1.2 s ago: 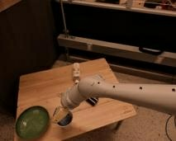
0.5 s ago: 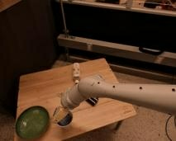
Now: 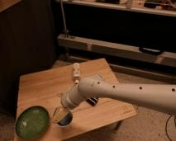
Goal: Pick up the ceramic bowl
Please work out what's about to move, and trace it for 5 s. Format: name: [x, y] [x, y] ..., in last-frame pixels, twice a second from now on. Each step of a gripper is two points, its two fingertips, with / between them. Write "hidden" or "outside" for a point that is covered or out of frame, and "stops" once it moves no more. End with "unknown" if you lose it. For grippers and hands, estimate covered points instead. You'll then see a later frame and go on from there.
robot's right gripper: [52, 119]/[56, 96] [52, 119]/[56, 96] [52, 119]/[56, 96] [49, 100]/[54, 83] [49, 97]/[55, 81] [47, 94]/[58, 80] [48, 95]/[60, 81] [47, 95]/[62, 83] [49, 98]/[65, 88] [38, 96]/[54, 88] [30, 107]/[45, 97]

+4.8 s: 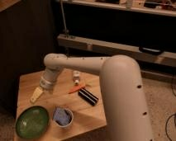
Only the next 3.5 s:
green ceramic bowl: [32, 123] [32, 123] [32, 123] [32, 123] [31, 126] [29, 125] [25, 121] [23, 118]
robot's right gripper: [32, 103]/[48, 94] [30, 112]/[43, 102] [30, 118]/[42, 107] [32, 119]/[41, 110] [37, 117]/[40, 114] [37, 117]/[40, 115] [37, 112]/[40, 110] [32, 104]/[35, 103]

